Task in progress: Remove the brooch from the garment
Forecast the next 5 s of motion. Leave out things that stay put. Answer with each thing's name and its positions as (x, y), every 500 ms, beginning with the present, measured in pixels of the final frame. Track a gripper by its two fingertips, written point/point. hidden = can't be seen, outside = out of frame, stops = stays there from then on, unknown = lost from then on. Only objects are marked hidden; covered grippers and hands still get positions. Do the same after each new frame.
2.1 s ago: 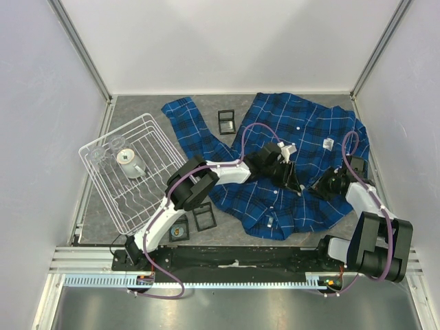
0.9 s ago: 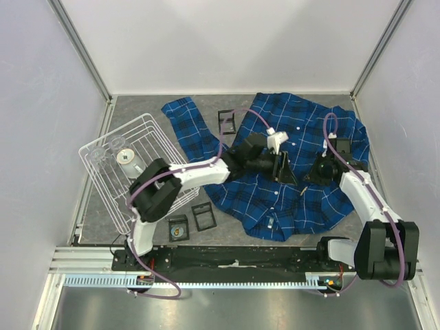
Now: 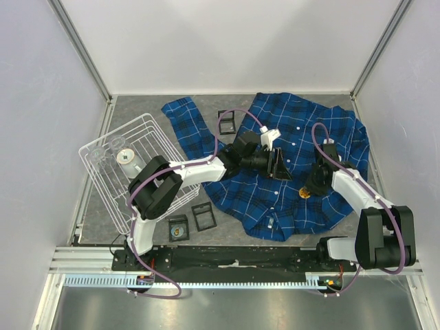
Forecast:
left gripper: (290, 181)/(292, 179) (288, 180)/(290, 178) (287, 182)/(289, 180) (294, 188)/(297, 185) (300, 190)/(302, 187) (302, 189)/(305, 187) (304, 189)/(307, 187) (304, 192)/(306, 190) (303, 195)/(305, 193) stops
right gripper: (304, 188)/(308, 192) (296, 189)/(306, 194) (296, 189)/(305, 194) (308, 189)/(313, 194) (313, 190)/(316, 194) (312, 192)/(315, 195) (312, 193)/(314, 196) (311, 192)/(313, 195) (313, 187)/(316, 192) (312, 184)/(317, 189) (309, 187)/(313, 190)

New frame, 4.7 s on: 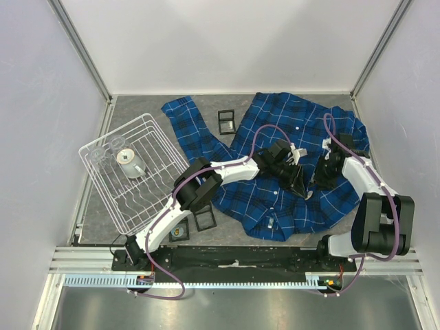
right gripper: (311, 184)/(316, 188) (308, 189)/(311, 192) (307, 194)/(310, 196) (306, 192)/(310, 194) (305, 193)/(309, 195) (305, 193)/(309, 196) (305, 194)/(309, 196) (306, 195)/(309, 197) (306, 189)/(311, 193) (306, 193)/(310, 196) (306, 196)/(309, 199)

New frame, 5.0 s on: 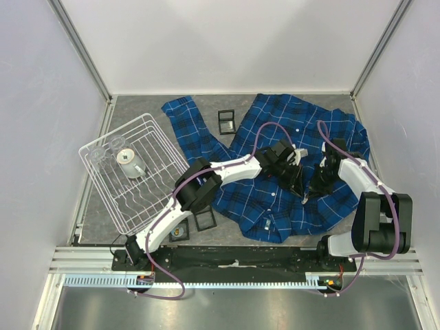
round white and orange brooch: (305, 199) (307, 200) (307, 201) (307, 201) (307, 201) (310, 200) (312, 194) (265, 183) (233, 182) (229, 188) (229, 187)
left gripper: (301, 198)/(304, 196) (303, 200)/(305, 198) (303, 201)/(305, 199) (303, 201)/(305, 199) (304, 201)/(306, 198) (303, 196)/(306, 194) (290, 190)/(293, 188) (259, 168)/(261, 166) (235, 164)/(237, 162) (229, 179)/(231, 177) (228, 183)/(230, 181)
right gripper: (306, 196)/(309, 199) (309, 197)/(311, 199) (310, 199)/(312, 201) (310, 199)/(312, 201) (309, 198)/(312, 200) (310, 196)/(314, 198) (311, 190)/(315, 191) (267, 180)/(269, 182) (236, 178)/(237, 181) (231, 183)/(233, 186) (231, 182)/(233, 185)

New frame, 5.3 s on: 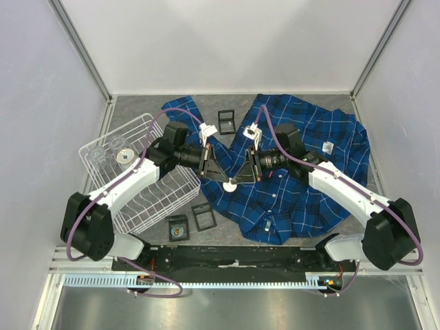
round white and orange brooch: (230, 186) (221, 169) (213, 152) (215, 153) (219, 155) (221, 162) (220, 167) (221, 171) (222, 177) stops
left gripper: (228, 182)/(229, 180) (218, 167)/(218, 165) (208, 153)/(208, 150) (210, 158)/(210, 156) (212, 166)/(212, 163) (216, 173)/(216, 170) (222, 177)/(221, 174) (226, 181)/(225, 178) (226, 187)/(225, 183) stops
right gripper: (231, 181)/(232, 184) (227, 170)/(229, 172) (223, 160)/(225, 162) (221, 157)/(223, 160) (222, 156)/(223, 159) (224, 163)/(225, 166) (223, 167)/(224, 170) (223, 172)/(225, 174) (224, 177)/(225, 179) stops

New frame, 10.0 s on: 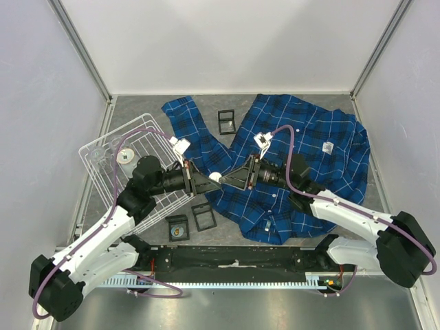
left gripper: (221, 188)/(219, 184) (218, 189)/(217, 185) (217, 188)/(217, 186) (218, 186)/(217, 183) (218, 184)/(217, 182) (217, 183)/(216, 180) (214, 183)/(213, 180) stops

